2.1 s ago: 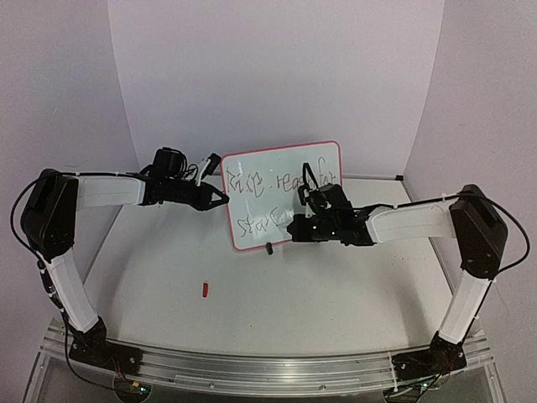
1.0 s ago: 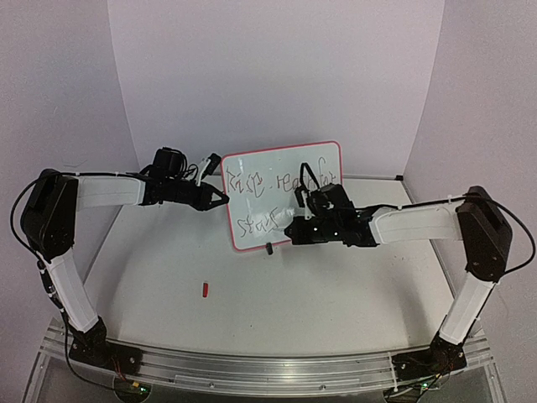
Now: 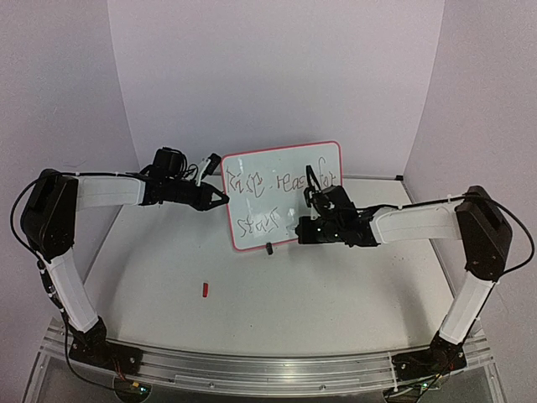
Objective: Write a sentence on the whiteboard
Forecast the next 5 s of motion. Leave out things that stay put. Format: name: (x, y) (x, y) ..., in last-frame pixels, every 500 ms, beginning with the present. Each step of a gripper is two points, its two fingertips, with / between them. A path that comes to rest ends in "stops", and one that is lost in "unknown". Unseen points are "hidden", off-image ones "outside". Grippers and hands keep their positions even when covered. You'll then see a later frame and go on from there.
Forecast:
red marker cap: (206, 290) (206, 290) (206, 290) (206, 290) (206, 290) (206, 290) (206, 290) (206, 290) hidden (219, 279) (219, 279)
white marker pen: (305, 231) (312, 228) (319, 225) (323, 218) (326, 208) (325, 211) (327, 219) stops
left gripper: (229, 198)/(228, 201) (229, 200)/(228, 203) (230, 202)/(228, 206) (224, 211)/(220, 216) (205, 229)/(191, 239) (203, 276)/(183, 283) (212, 286)/(194, 295) (219, 285)/(203, 295) (243, 275)/(227, 285) (229, 265)/(221, 270) (221, 273)/(216, 278)
right gripper: (296, 228)/(295, 232) (303, 224)/(302, 228) (310, 220)/(309, 225) (315, 214)/(314, 218) (318, 203)/(317, 208) (316, 207)/(316, 211) (319, 216)/(318, 220) (320, 216)/(319, 220) (320, 216)/(319, 220) (321, 214)/(320, 218) (322, 212)/(321, 216)

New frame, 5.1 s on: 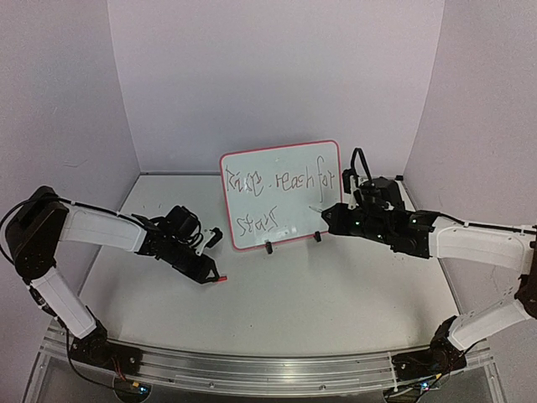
red marker cap: (219, 279) (219, 279) (222, 280) (225, 280) (228, 281) (237, 277) (245, 277) (250, 280) (254, 281) stops
white marker pen: (331, 216) (331, 216) (331, 216) (332, 216) (333, 219) (315, 228) (295, 245) (286, 259) (282, 265) (280, 268) (280, 269)
left gripper: (219, 277)/(215, 281) (221, 278)/(220, 283) (223, 278)/(221, 283) (226, 278)/(224, 283) (229, 280)/(227, 285) (236, 277)/(234, 281) (244, 277)/(242, 281) (248, 280)/(247, 284) (251, 282)/(250, 286) stops
right gripper: (322, 212)/(321, 216) (322, 212)/(321, 216) (323, 212)/(322, 216) (323, 212)/(323, 216) (325, 215)/(324, 219) (312, 224)/(312, 229) (296, 242)/(298, 247) (289, 254)/(292, 260) (287, 260)/(290, 266) (285, 263)/(288, 268) (285, 265)/(288, 270)

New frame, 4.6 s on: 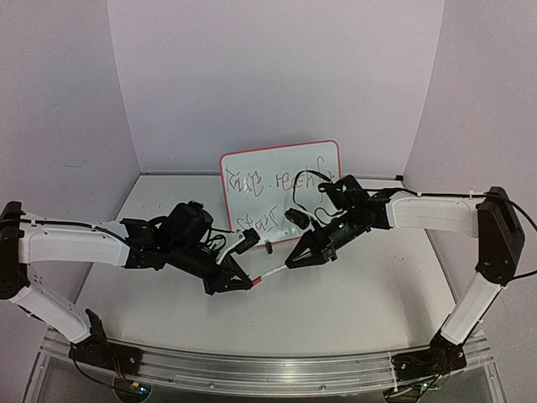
red marker cap: (255, 282) (255, 282) (256, 284) (256, 286) (264, 278) (266, 277) (267, 278) (286, 275) stops
white marker pen: (280, 268) (279, 270) (278, 273) (277, 275) (281, 269) (283, 270) (285, 270) (303, 268) (309, 270) stops
left gripper: (253, 283)/(251, 287) (253, 283)/(251, 287) (253, 285)/(251, 289) (253, 286)/(252, 290) (261, 278)/(259, 282) (264, 276)/(263, 281) (272, 270)/(269, 276) (236, 231)/(232, 236) (207, 212)/(198, 219) (172, 202)/(170, 217) (138, 195)/(144, 217)
right gripper: (285, 263)/(288, 268) (284, 265)/(288, 271) (283, 267)/(286, 273) (282, 269)/(285, 275) (282, 266)/(285, 271) (284, 266)/(287, 271) (286, 266)/(289, 271) (301, 265)/(304, 270) (309, 264)/(324, 268) (335, 248)/(351, 251) (370, 235)/(380, 240)

